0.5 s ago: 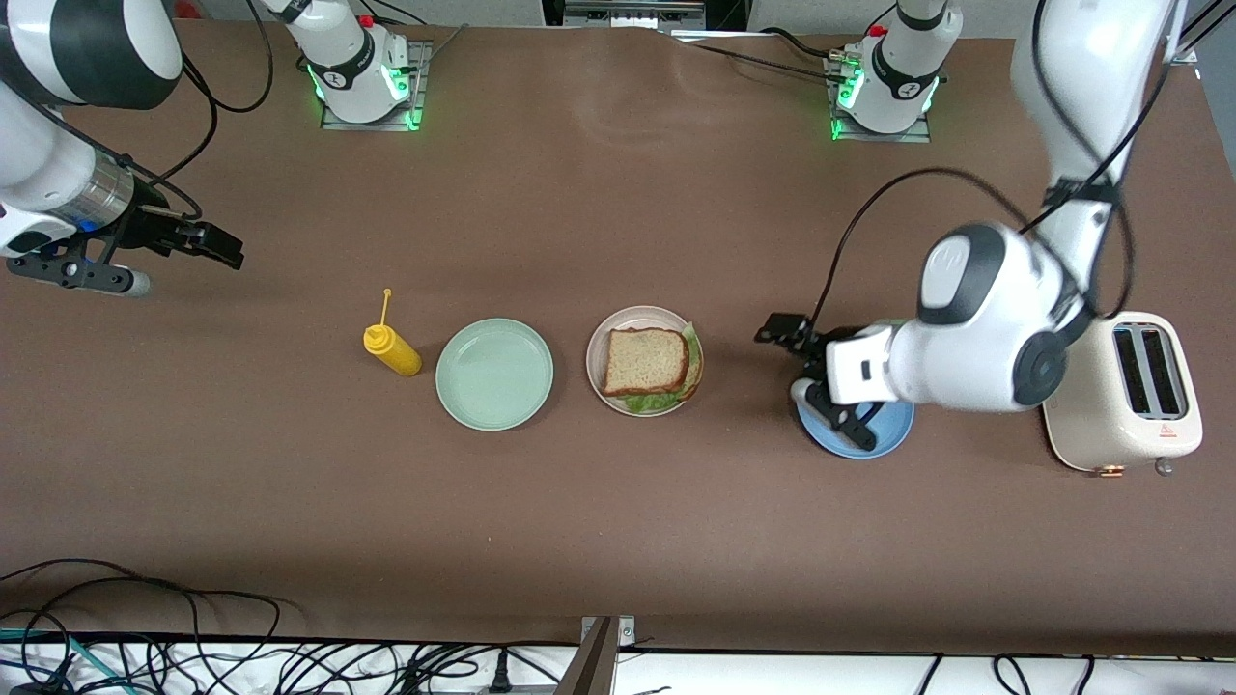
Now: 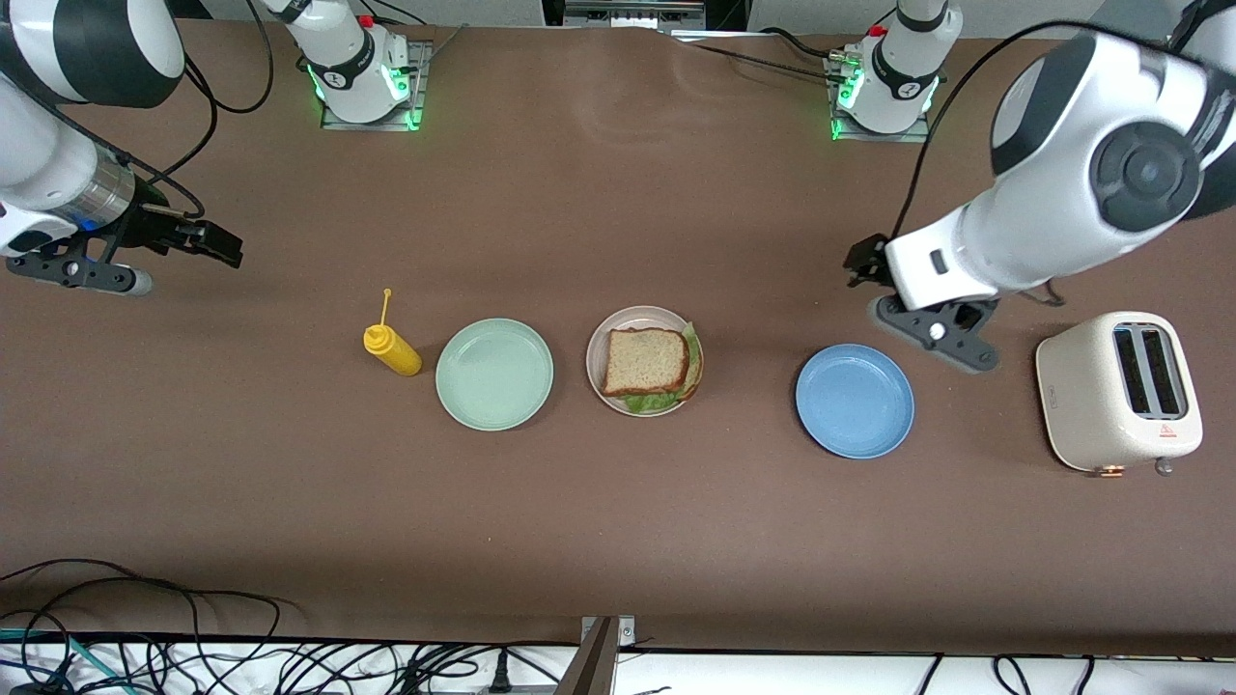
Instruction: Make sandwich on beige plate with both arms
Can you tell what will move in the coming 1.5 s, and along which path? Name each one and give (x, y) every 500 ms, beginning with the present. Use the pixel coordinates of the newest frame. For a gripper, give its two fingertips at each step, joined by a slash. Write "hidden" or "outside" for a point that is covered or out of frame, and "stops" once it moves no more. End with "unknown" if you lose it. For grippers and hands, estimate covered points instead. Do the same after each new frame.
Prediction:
robot's left gripper: (859, 279)/(922, 312) (943, 245)/(1019, 271) (967, 226)/(1045, 245) (987, 234)/(1062, 249)

